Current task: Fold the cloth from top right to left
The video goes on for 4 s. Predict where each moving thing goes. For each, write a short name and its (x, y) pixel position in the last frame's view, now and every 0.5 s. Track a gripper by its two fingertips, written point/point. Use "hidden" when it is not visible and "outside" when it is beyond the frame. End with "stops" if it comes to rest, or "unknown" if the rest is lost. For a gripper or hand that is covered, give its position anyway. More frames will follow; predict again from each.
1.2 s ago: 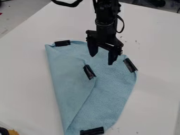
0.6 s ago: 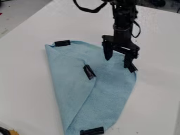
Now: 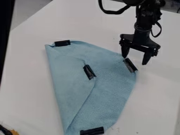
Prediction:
light blue cloth with black tabs: (88, 84) (88, 84) (88, 84) (88, 84) (85, 85) (82, 87) (81, 88) stops
black robot gripper: (124, 58)/(144, 65) (124, 60)/(144, 67) (126, 64)/(136, 68) (124, 68)/(126, 69) (108, 70)/(110, 70) (92, 72)/(94, 72) (83, 80)/(85, 80) (69, 80)/(80, 81) (57, 71)/(76, 76)

